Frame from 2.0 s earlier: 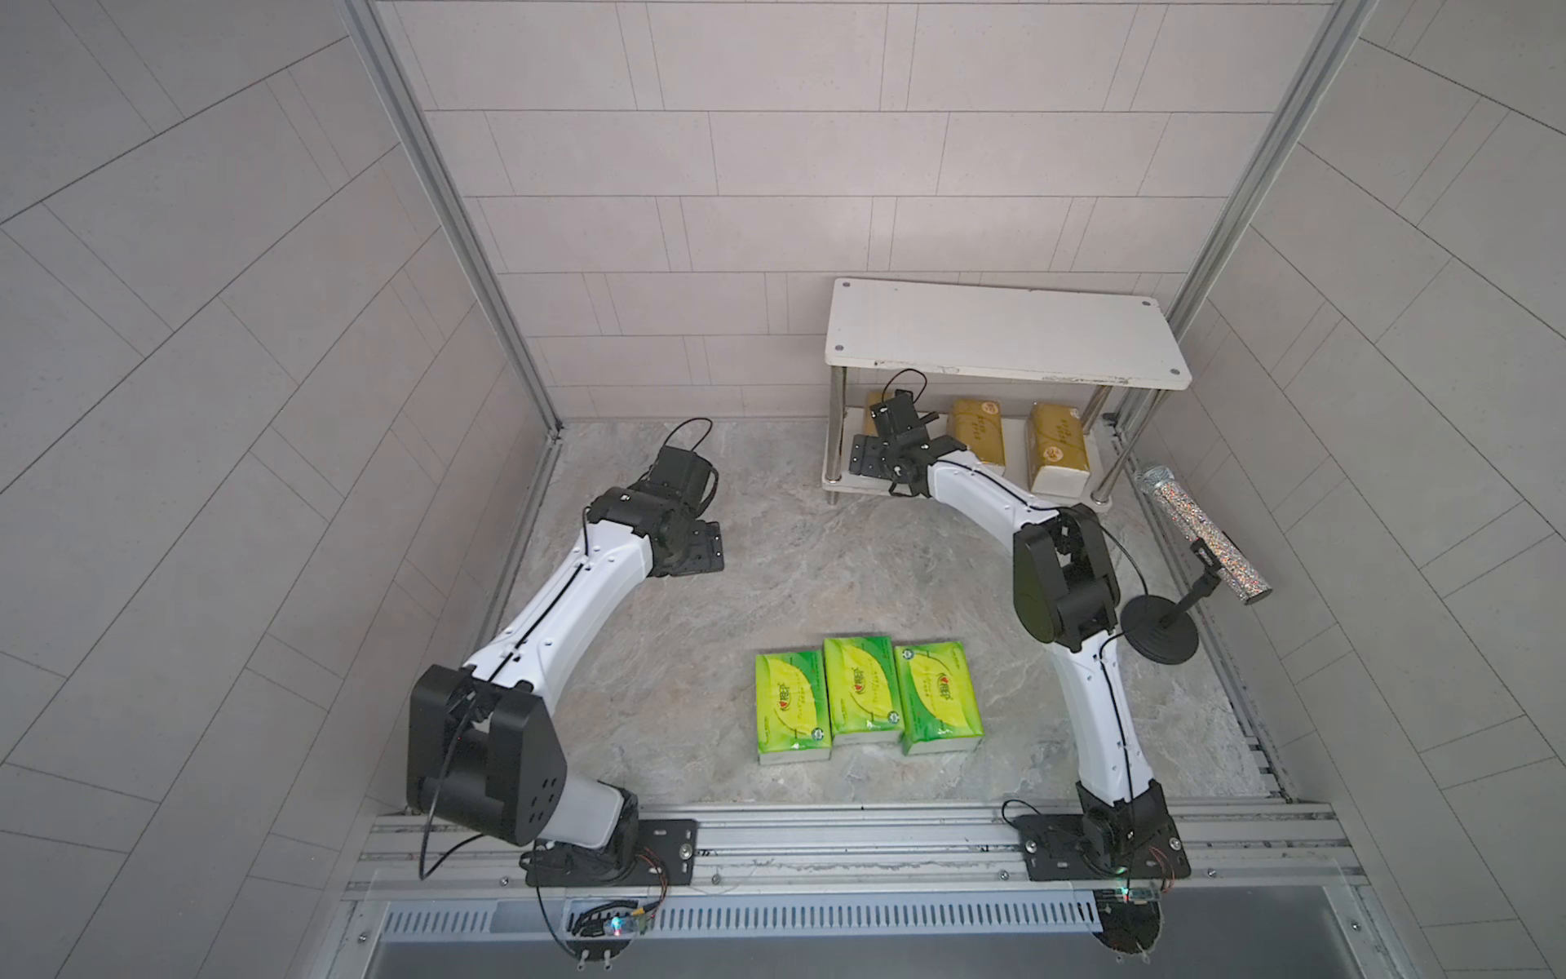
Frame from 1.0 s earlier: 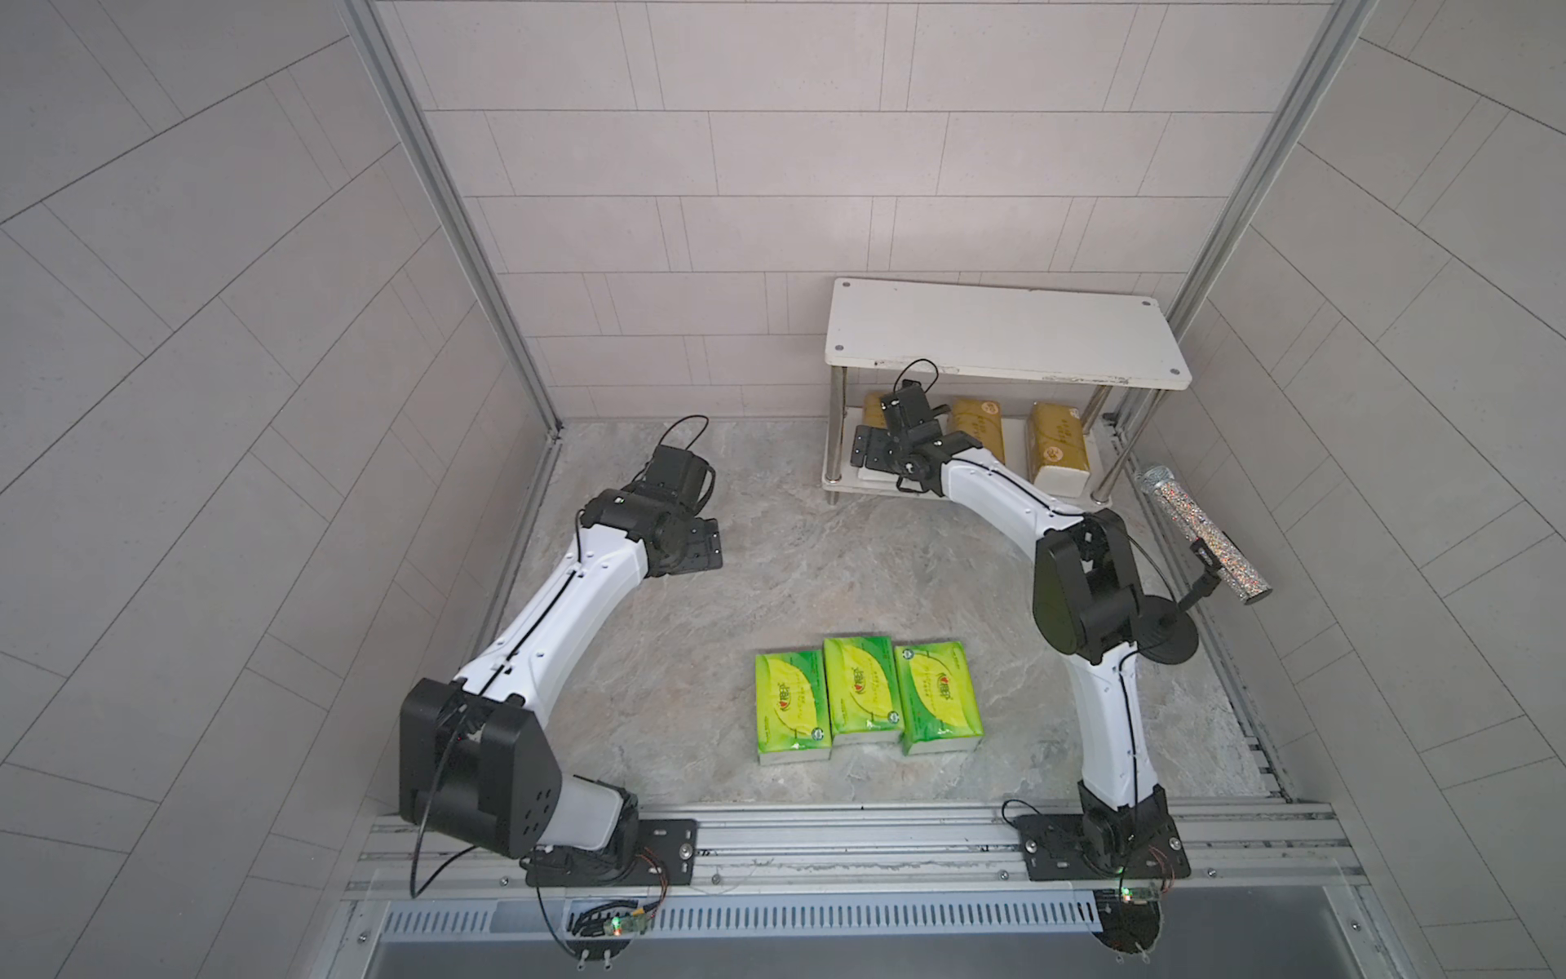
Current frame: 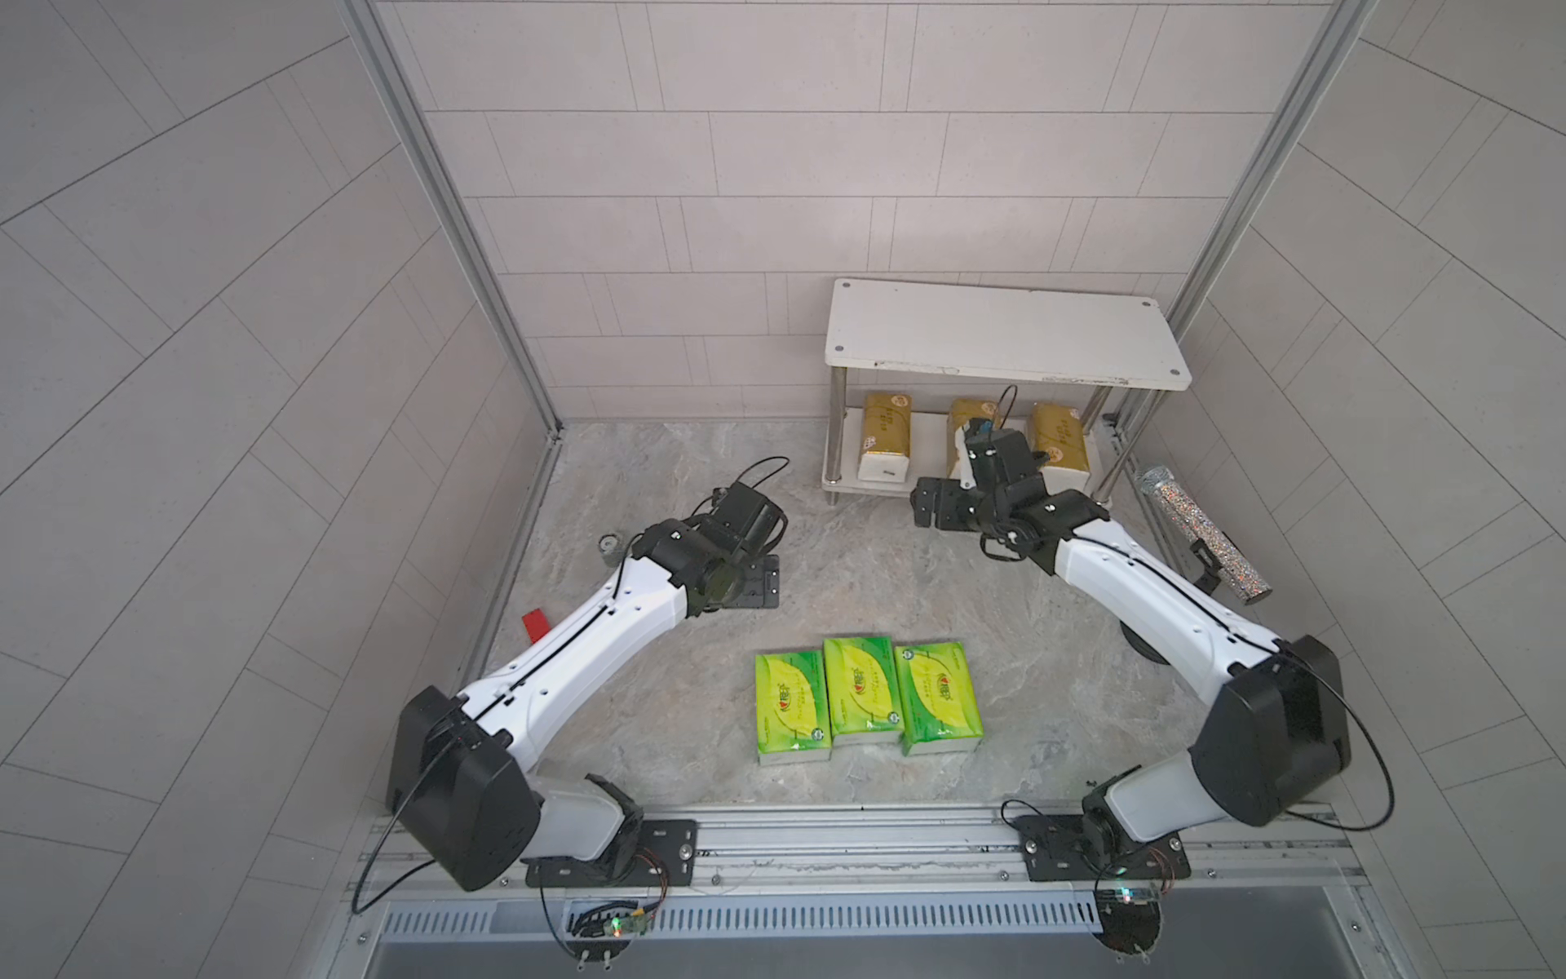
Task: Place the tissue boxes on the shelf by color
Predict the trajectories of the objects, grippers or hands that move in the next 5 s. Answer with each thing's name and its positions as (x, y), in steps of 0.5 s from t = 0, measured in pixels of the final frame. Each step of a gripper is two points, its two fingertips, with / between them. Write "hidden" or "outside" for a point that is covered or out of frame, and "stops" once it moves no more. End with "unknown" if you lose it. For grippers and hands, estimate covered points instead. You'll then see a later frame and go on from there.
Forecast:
green tissue pack: (937, 695) (937, 695) (937, 695) (934, 672) (930, 619) (913, 600) (915, 600) (913, 598) (898, 592) stops
left gripper: (778, 597)/(778, 583) (786, 634)/(786, 619) (832, 649)/(834, 634) (848, 634)/(850, 619) (866, 622)/(869, 607) (891, 609)/(893, 595) (915, 597)/(913, 585) (911, 591)/(909, 579) (888, 575)/(886, 563) (898, 583)/(896, 571) (900, 587)/(897, 575)
right gripper: (913, 494)/(915, 509) (959, 627)/(962, 639) (942, 678)/(947, 688) (937, 664)/(944, 675) (935, 609)/(942, 622) (900, 565)/(910, 580) (964, 602)/(969, 614) (933, 600)/(940, 610) (900, 607)/(910, 619) (937, 585)/(945, 597) (935, 583)/(944, 595)

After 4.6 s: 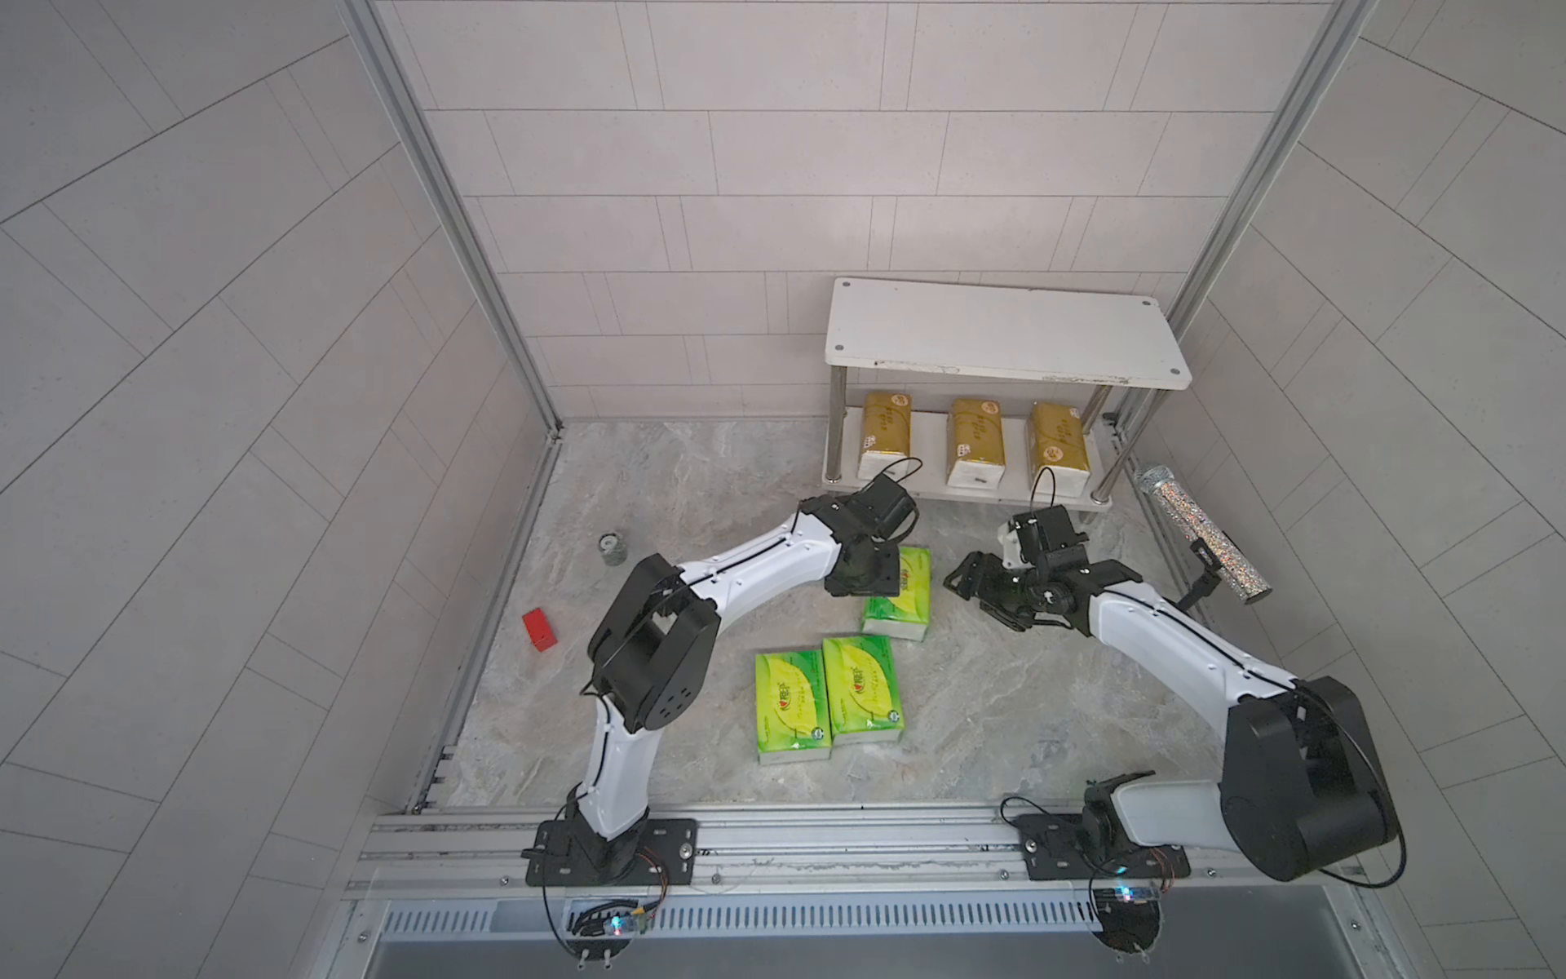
green tissue pack: (898, 592) (896, 592) (894, 592) (893, 592) (891, 590) (889, 588) (887, 586) (884, 583) (886, 583) (898, 563) (913, 517)
left gripper: (900, 585)/(898, 573) (899, 588)/(897, 576) (899, 591)/(896, 578) (896, 592)/(894, 580) (892, 590)/(890, 578) (888, 588)/(885, 576) (883, 586)/(880, 574) (878, 583)/(875, 571) (864, 575)/(863, 563) (830, 565)/(829, 553) (794, 559)/(792, 547)
right gripper: (944, 580)/(952, 592) (932, 584)/(941, 596) (920, 588)/(931, 600) (908, 590)/(924, 605) (895, 590)/(921, 612) (888, 588)/(917, 614) (883, 586)/(912, 613) (878, 583)/(907, 612) (880, 584)/(907, 610) (893, 566)/(915, 588) (908, 523)/(929, 544)

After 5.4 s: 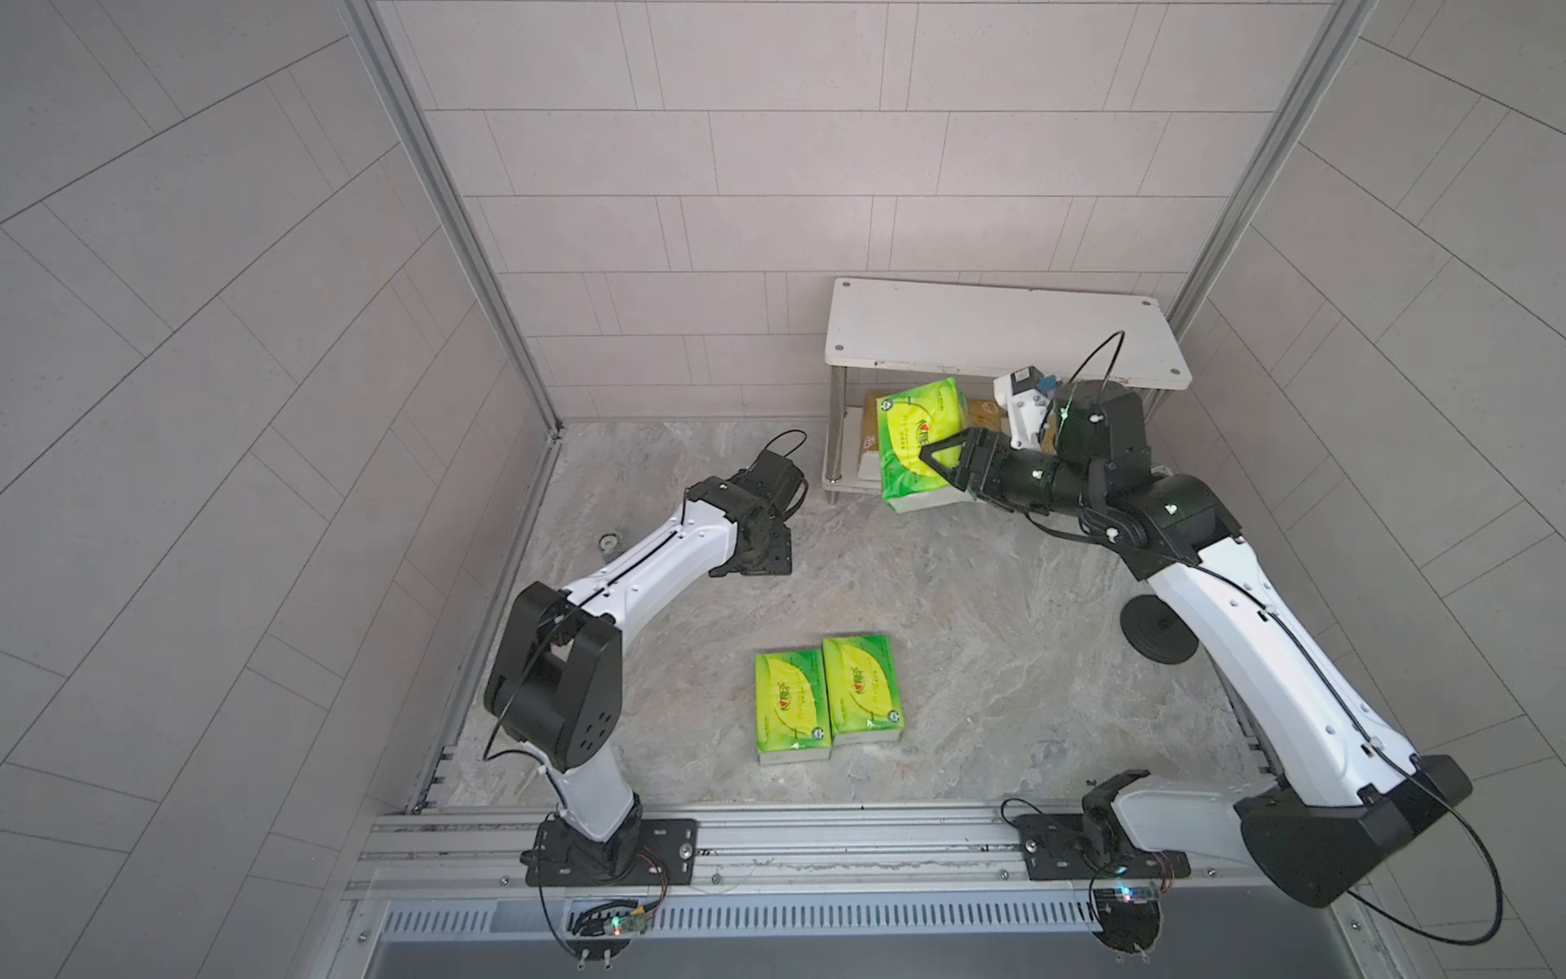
green tissue pack: (923, 443) (937, 360) (933, 318) (924, 309) stops
right gripper: (920, 450)/(944, 477) (930, 362)/(954, 389) (926, 320)/(948, 347) (921, 305)/(944, 334) (923, 302)/(944, 331) (924, 305)/(944, 336) (940, 326)/(959, 352) (932, 348)/(953, 372) (931, 354)/(951, 377) (930, 344)/(949, 370) (930, 329)/(949, 358)

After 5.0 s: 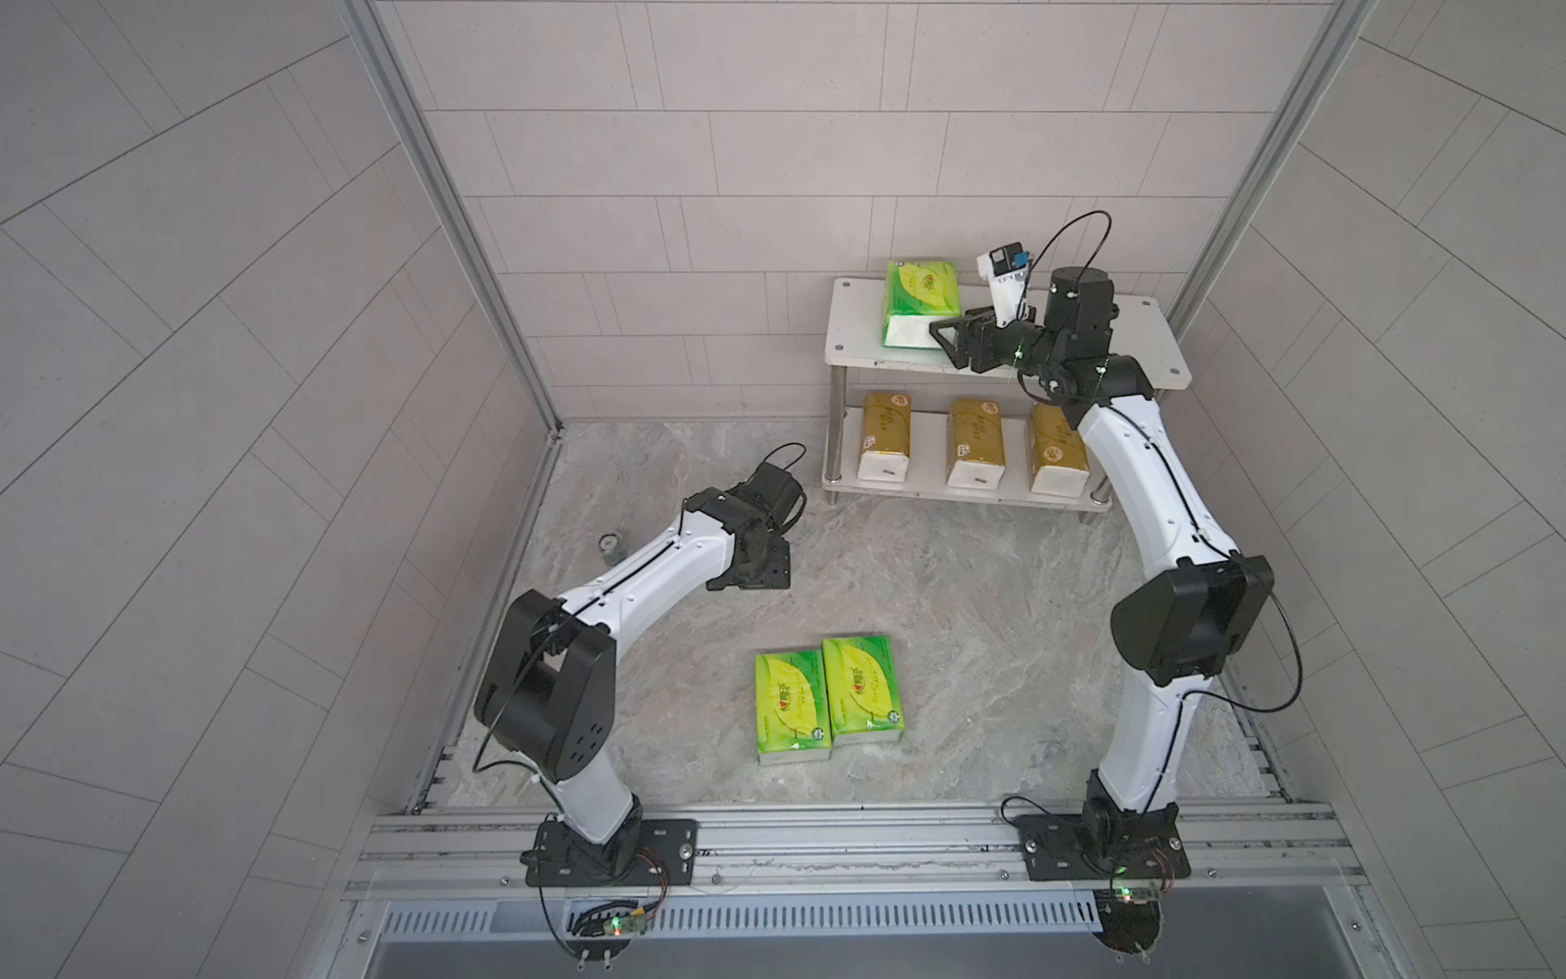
green tissue pack: (861, 688) (861, 688) (861, 688) (861, 688) (861, 688) (861, 688) (861, 688) (866, 684) (882, 669) (888, 635) (891, 607)
left gripper: (790, 580)/(788, 568) (790, 579)/(788, 567) (789, 578)/(787, 565) (786, 578)/(786, 565) (771, 586)/(771, 572) (786, 624)/(787, 609) (820, 657)/(823, 642) (875, 691)/(877, 676) (898, 684)/(901, 669) (894, 629)/(896, 614) (887, 583)/(889, 568)
right gripper: (930, 328)/(949, 357) (924, 326)/(944, 355) (924, 328)/(943, 358) (929, 339)/(949, 368) (943, 406)/(966, 433) (913, 599)/(938, 616) (899, 655)/(926, 674) (921, 654)/(948, 671) (945, 656)/(970, 671) (938, 638)/(964, 651) (926, 618)/(953, 630)

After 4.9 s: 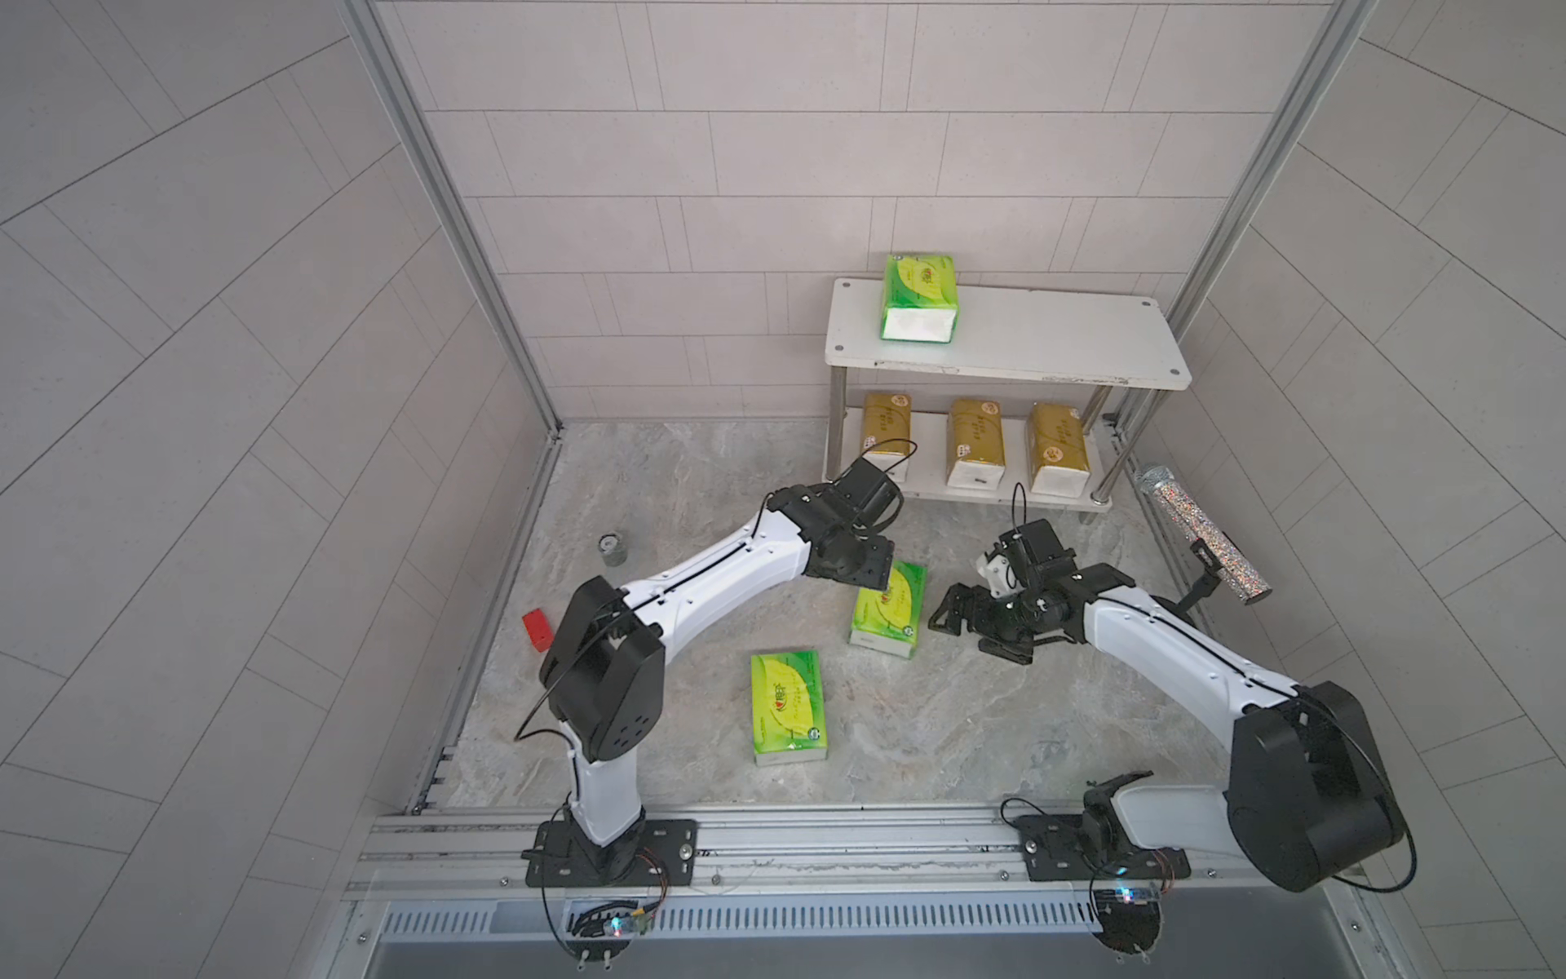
left gripper: (886, 580)/(888, 565) (889, 589)/(890, 575) (884, 592)/(884, 579) (875, 590)/(873, 578) (874, 590)/(871, 578) (874, 588)/(869, 576) (863, 583)/(859, 571) (850, 577)/(847, 565) (849, 577)/(847, 564) (857, 579)/(856, 567) (865, 582)/(865, 569)
right gripper: (927, 622)/(954, 634) (922, 607)/(949, 621) (915, 602)/(944, 620) (909, 595)/(940, 620) (898, 592)/(930, 627) (880, 592)/(912, 635) (884, 591)/(913, 629) (894, 590)/(920, 620) (897, 595)/(922, 622) (895, 604)/(921, 630) (894, 613)/(920, 638)

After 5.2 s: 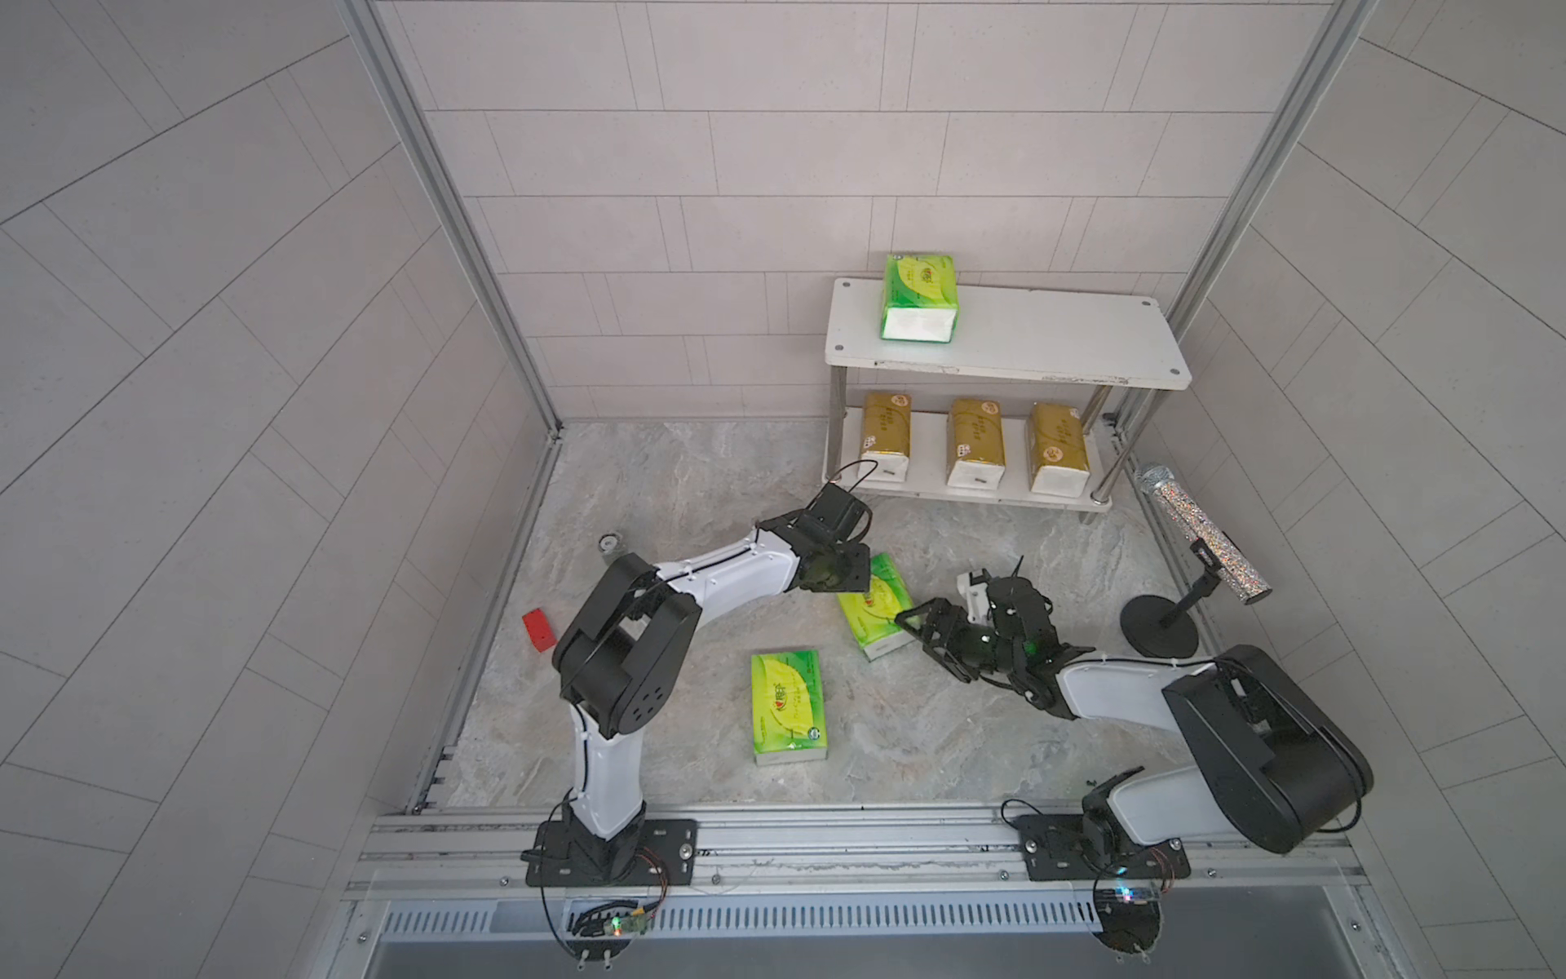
green tissue pack: (878, 605) (878, 602) (901, 576) (968, 487) (1028, 384) (1037, 334) (1025, 311) (1011, 308) (1015, 313) (1032, 323) (1037, 323)
left gripper: (869, 583)/(869, 570) (867, 580)/(867, 568) (848, 548)/(846, 535) (798, 535)/(795, 520) (769, 585)/(769, 570) (763, 596)/(763, 581) stops
right gripper: (893, 617)/(920, 641) (883, 605)/(912, 635) (905, 578)/(930, 609) (970, 497)/(991, 534) (1024, 396)/(1039, 437) (1030, 341)/(1041, 381) (1018, 313)/(1028, 350) (1011, 303)/(1020, 338) (1018, 306)/(1020, 335) (1026, 318)/(1024, 345) (1035, 321)/(1035, 348)

